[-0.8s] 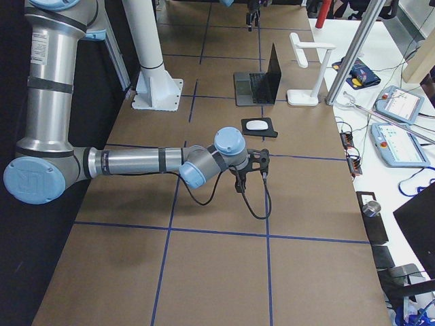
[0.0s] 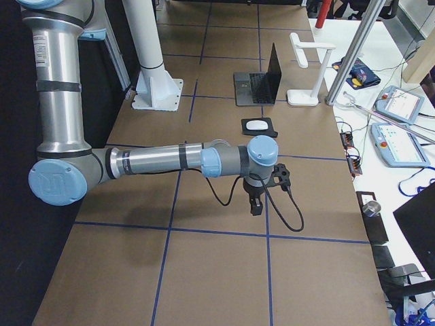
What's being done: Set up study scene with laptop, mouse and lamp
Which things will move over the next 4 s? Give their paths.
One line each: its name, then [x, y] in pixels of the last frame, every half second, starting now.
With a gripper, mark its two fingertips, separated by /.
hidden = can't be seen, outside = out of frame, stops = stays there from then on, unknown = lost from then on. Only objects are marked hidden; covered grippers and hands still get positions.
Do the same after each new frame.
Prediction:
robot's left gripper: outside/[246, 4] outside outside outside outside outside outside outside outside
robot's right gripper: [249, 190]/[254, 212] [253, 194]/[259, 216] [250, 196]/[257, 218] [243, 202]/[249, 225] [240, 205]/[246, 227] [236, 208]/[240, 231] [232, 215]/[237, 237] stops

